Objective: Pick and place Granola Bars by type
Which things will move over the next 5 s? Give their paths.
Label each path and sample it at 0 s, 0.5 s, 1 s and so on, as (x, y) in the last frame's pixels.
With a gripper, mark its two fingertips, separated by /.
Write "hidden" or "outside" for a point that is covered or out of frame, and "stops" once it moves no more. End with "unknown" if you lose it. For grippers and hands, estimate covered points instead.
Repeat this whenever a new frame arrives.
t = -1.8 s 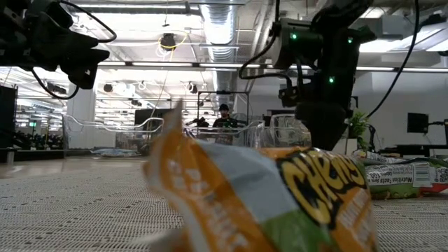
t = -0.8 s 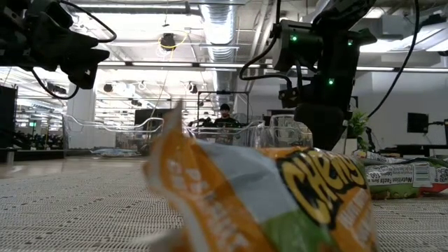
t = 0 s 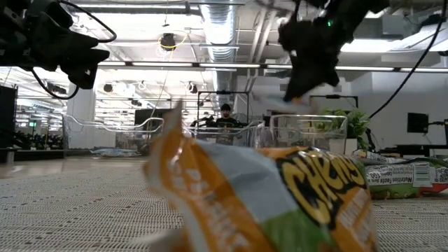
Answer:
white and blue granola bar: (286, 106) (289, 82) (311, 102) hidden hidden hidden hidden hidden hidden hidden hidden
light blue granola bar: (392, 162) (392, 162) (392, 162) (392, 162) (392, 162) (392, 162) (392, 162) (392, 162) (392, 162) (391, 159) (321, 70)
robot's right gripper: (289, 102)/(289, 102) (290, 82)/(290, 82) (313, 105)/(314, 105) (310, 120)/(313, 119) (300, 88)/(304, 89) (374, 37)/(363, 52) (436, 103)/(410, 113) (418, 159)/(402, 156) (416, 176)/(402, 173) (404, 171)/(402, 171) (324, 78)/(324, 81)

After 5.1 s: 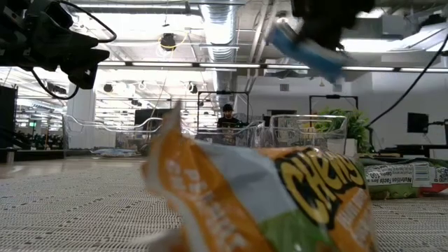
light blue granola bar: (307, 52) (257, 15) (238, 20) (193, 32) (175, 36) (177, 32) (175, 29) (172, 21) (170, 8) (169, 2) (169, 2)
robot's left gripper: (108, 56)/(98, 46) (108, 56)/(98, 46) (108, 56)/(98, 46) (108, 56)/(98, 46) (108, 56)/(98, 46) (108, 56)/(98, 46) (115, 19)/(109, 4) (122, 50)/(121, 37) (131, 23)/(132, 11) (151, 5)/outside outside
robot's right gripper: (296, 51)/(296, 54) (246, 4)/(247, 7) (230, 18)/(231, 20) (180, 30)/(181, 31) (165, 34)/(165, 35) (169, 27)/(169, 29) (166, 24)/(167, 26) (162, 16)/(163, 19) outside/(159, 1) outside outside

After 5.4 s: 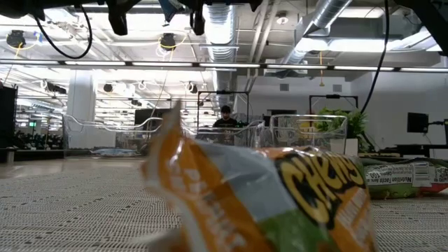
light blue granola bar: (169, 2) (164, 1) (164, 1) (162, 1) (161, 1) (161, 7) (154, 40) (145, 94) (137, 151) stops
robot's left gripper: outside outside outside outside outside outside (164, 15)/(164, 15) (135, 60)/(135, 60) (127, 71)/(135, 70) (164, 33)/(165, 22) (165, 10)/outside
robot's right gripper: outside outside outside outside outside outside (167, 21)/(173, 39) (180, 50)/(190, 63) (180, 50)/(190, 63) (196, 48)/(203, 64) (273, 34)/(272, 56)

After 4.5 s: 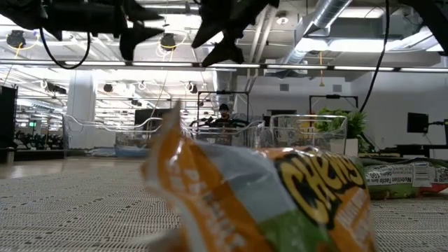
red and teal granola bar: hidden hidden hidden hidden hidden hidden hidden hidden hidden (275, 54) (244, 57)
orange Chewy granola bar: (265, 197) (265, 197) (265, 197) (265, 197) (265, 197) (274, 198) (313, 199) (328, 199) (344, 198) (357, 198) (357, 198)
green and red granola bar: (406, 178) (406, 178) (406, 178) (406, 178) (406, 178) (408, 178) (416, 178) (418, 178) (421, 178) stops
woven beige placemat: (224, 209) (224, 209) (224, 209) (224, 209) (224, 209) (226, 209) (234, 209) (236, 209) stops
robot's left gripper: (164, 33)/(165, 22) (165, 10)/outside (164, 5)/outside (164, 6)/outside (164, 9)/outside (165, 10)/outside stops
robot's right gripper: (196, 48)/(203, 64) (273, 34)/(272, 56) (407, 70)/(412, 79) outside outside outside outside outside outside (255, 45)/(257, 50) (227, 50)/(228, 54)

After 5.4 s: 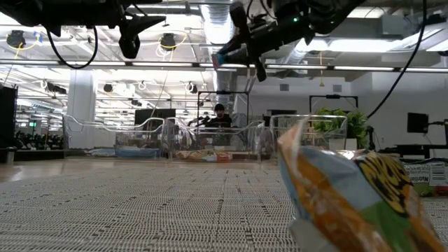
red and teal granola bar: (218, 60) (240, 84) (247, 91) (244, 114) (241, 144) (239, 155) stops
green and red granola bar: (423, 178) (423, 178) (423, 178) (423, 178) (423, 178) (423, 178) (423, 178) (423, 178) (423, 178) (411, 176) (400, 175)
woven beige placemat: (239, 209) (239, 209) (239, 209) (239, 209) (239, 209) (239, 209) (239, 209) (239, 209) (239, 209) (233, 209) (228, 209)
robot's right gripper: (215, 57)/(217, 60) (235, 83)/(238, 84) (241, 87)/(244, 88) (239, 86)/(247, 90) (224, 72)/(231, 82) (230, 24)/(236, 45) (334, 70)/(349, 84) (340, 119)/(360, 124) (328, 141)/(350, 147) (336, 182)/(357, 184) (331, 175)/(336, 175)

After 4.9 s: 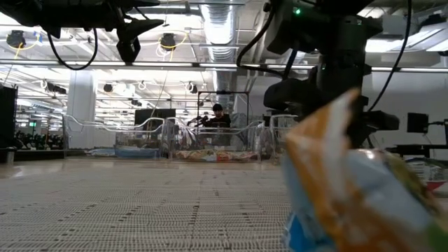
dark blue and silver granola bar: hidden hidden hidden hidden (201, 22) (202, 24) (202, 26) (200, 31) (190, 52) (180, 73) (158, 85)
robot's left gripper: (164, 21)/(161, 5) (164, 21)/(161, 5) (164, 21)/(161, 5) (166, 32)/(166, 16) (181, 29)/(180, 12) (198, 32)/(200, 13) (205, 33)/(207, 15) (205, 28)/(206, 21) (205, 29)/(206, 23) (189, 60)/(192, 56) (143, 73)/(146, 72)
robot's right gripper: (330, 175)/(338, 176) (315, 158)/(319, 159) (222, 70)/(225, 74) (197, 28)/(199, 33) (197, 24)/(199, 28) (197, 24)/(198, 28) (197, 24)/(198, 28) (197, 24)/(199, 28) (200, 33)/(207, 49) (211, 55)/(222, 72) (213, 57)/(224, 74)

